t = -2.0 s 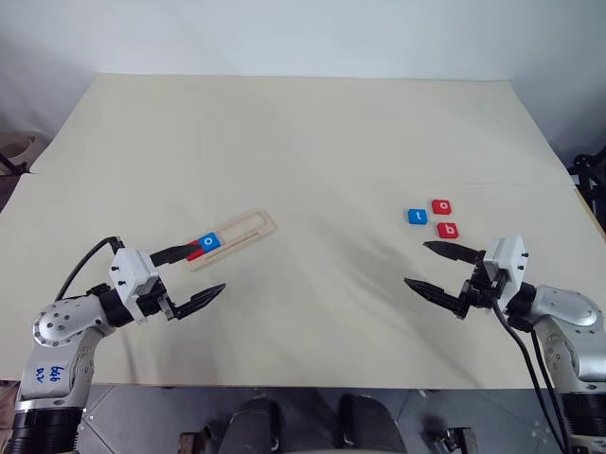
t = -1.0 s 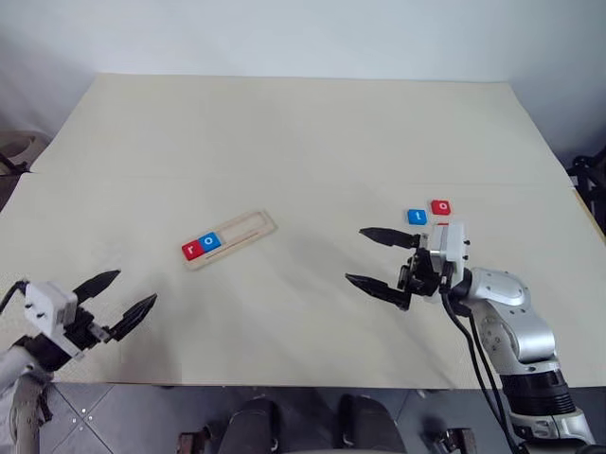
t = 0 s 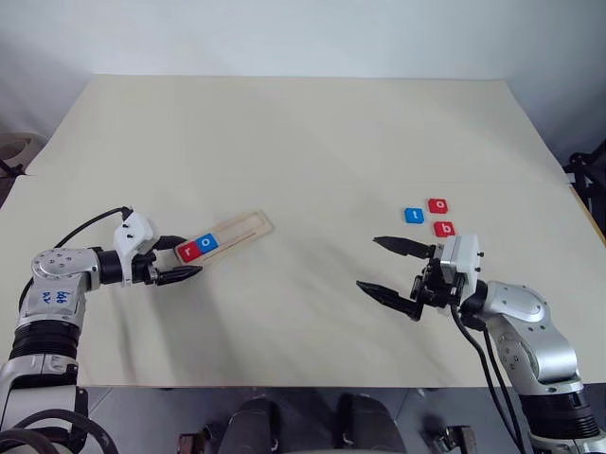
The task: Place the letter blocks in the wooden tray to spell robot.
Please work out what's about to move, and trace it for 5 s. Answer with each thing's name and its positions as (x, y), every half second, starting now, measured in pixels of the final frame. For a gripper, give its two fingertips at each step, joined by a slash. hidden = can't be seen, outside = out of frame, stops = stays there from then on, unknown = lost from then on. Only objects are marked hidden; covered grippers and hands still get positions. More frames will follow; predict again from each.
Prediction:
wooden tray: (224, 240) (302, 255) (347, 273) (343, 273) (344, 273) (343, 273) stops
red letter r block: (189, 252) (260, 256) (308, 268) (304, 271) stops
blue letter o block: (206, 243) (279, 253) (327, 268) (323, 270) stops
red letter b block: (444, 229) (448, 230) (446, 229) (445, 229) (447, 229) (445, 229) (441, 227) (439, 226) (443, 232) (426, 272) (428, 273)
left gripper: (187, 239)/(203, 268) (263, 242)/(267, 278) (312, 254)/(312, 288) (300, 258)/(302, 294) (237, 240)/(248, 279) (238, 235)/(254, 275) (244, 233)/(259, 275) (253, 233)/(268, 275) (255, 233)/(270, 276) (274, 237)/(284, 282) (267, 241)/(278, 285)
right gripper: (372, 239)/(356, 282) (416, 251)/(395, 289) (470, 286)/(441, 320) (474, 275)/(441, 307) (463, 221)/(427, 237) (458, 218)/(430, 221) (451, 219)/(428, 226) (442, 221)/(425, 229) (447, 226)/(434, 234) (432, 268)/(417, 273) (445, 252)/(424, 276)

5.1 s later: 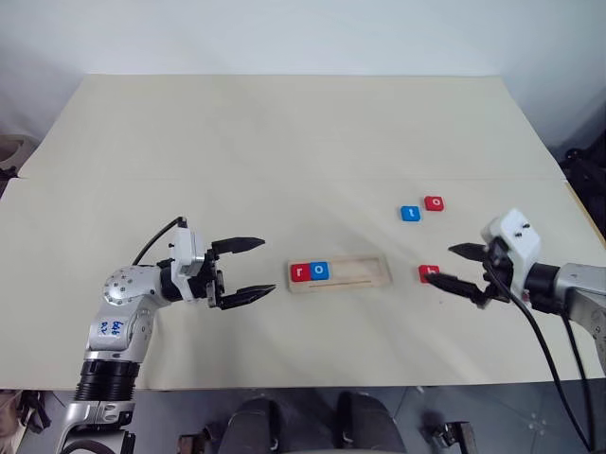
red letter b block: (429, 273) (428, 273) (415, 272) (353, 263) (347, 265) (341, 268) stops
left gripper: (266, 241)/(276, 286) (271, 253)/(276, 302) (270, 256)/(276, 305) (266, 258)/(273, 306) (265, 257)/(273, 304) (264, 256)/(274, 303) (262, 254)/(273, 299) (263, 245)/(276, 288) (265, 236)/(278, 278) (266, 239)/(280, 281) (267, 242)/(281, 285)
right gripper: (448, 249)/(425, 276) (438, 256)/(433, 291) (411, 261)/(410, 282) (347, 252)/(348, 274) (342, 247)/(345, 276) (337, 242)/(341, 278) (404, 237)/(392, 272) (484, 252)/(447, 275) (471, 227)/(436, 238) (449, 202)/(419, 211) (442, 198)/(414, 205)

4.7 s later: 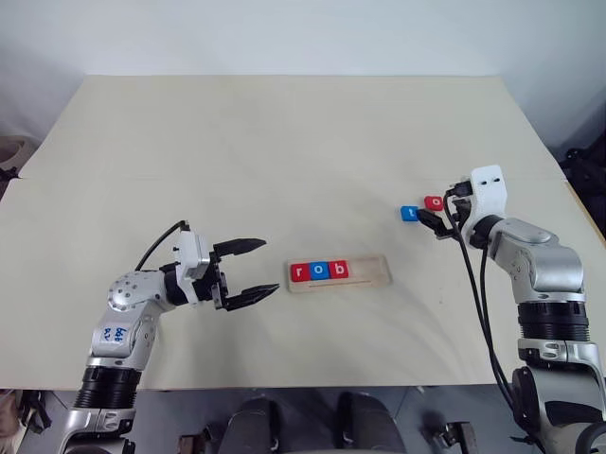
red letter o block: (434, 203) (431, 201) (429, 200) (441, 220) (419, 262) (420, 263) (418, 264) (401, 264) (358, 264) (353, 267) (353, 267)
right gripper: (446, 201)/(417, 211) (439, 196)/(413, 201) (435, 195)/(420, 202) (446, 217)/(432, 222) (427, 258)/(402, 263) (425, 249)/(413, 277) (416, 250)/(412, 279) (392, 254)/(393, 274) (350, 253)/(352, 274) (343, 251)/(347, 279) (354, 251)/(357, 283)

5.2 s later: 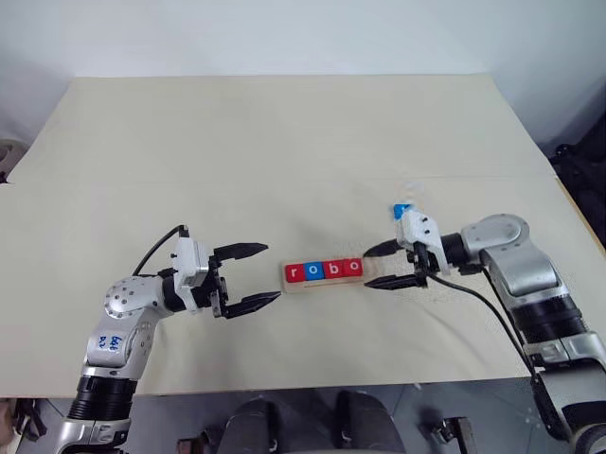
red letter r block: (294, 272) (296, 272) (295, 272) (294, 270) (293, 261) (291, 261) (290, 261) (299, 260) (297, 260) stops
blue letter t block: (403, 212) (404, 212) (404, 212) hidden hidden (402, 211) (404, 212) (416, 216) (413, 215) stops
right gripper: (363, 254)/(364, 284) (357, 274)/(356, 278) (359, 262)/(359, 267) (363, 245)/(364, 249) (362, 244)/(363, 247) (366, 264)/(367, 268) (354, 266)/(354, 270) (427, 244)/(416, 262) (423, 229)/(409, 239) (420, 213)/(403, 216) (414, 209)/(396, 215)

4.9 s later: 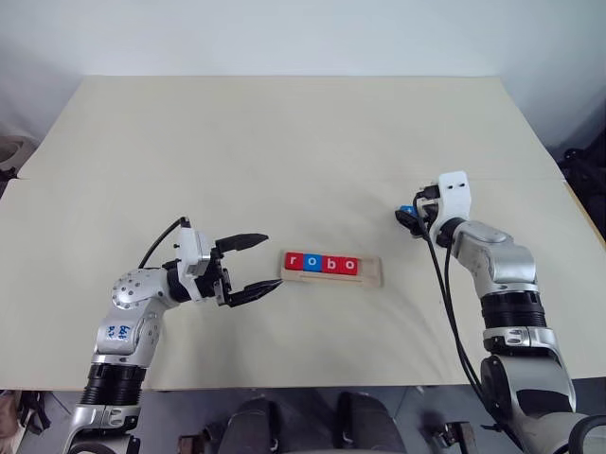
blue letter t block: (408, 213) (411, 229) (415, 266) (415, 266) (415, 267) (409, 266) (393, 266) (378, 267) (369, 267) stops
left gripper: (269, 236)/(283, 280) (270, 238)/(284, 282) (276, 239)/(287, 283) (275, 242)/(285, 287) (274, 246)/(284, 292) (272, 248)/(282, 295) (271, 246)/(282, 293) (270, 245)/(281, 291) (270, 243)/(280, 290) stops
right gripper: (413, 207)/(395, 213) (417, 223)/(401, 231) (421, 262)/(403, 269) (419, 260)/(408, 272) (416, 258)/(412, 275) (410, 256)/(411, 277) (395, 252)/(396, 279) (379, 248)/(380, 281) (372, 245)/(373, 280) (380, 243)/(380, 270) (388, 241)/(388, 260)

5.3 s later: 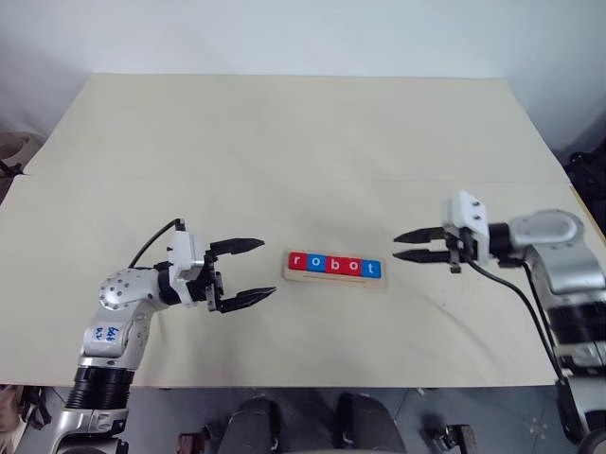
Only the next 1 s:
left gripper: (265, 242)/(276, 288) (242, 236)/(256, 279) (230, 234)/(245, 274)
right gripper: (393, 239)/(392, 254) (413, 255)/(404, 289) (422, 260)/(408, 302)

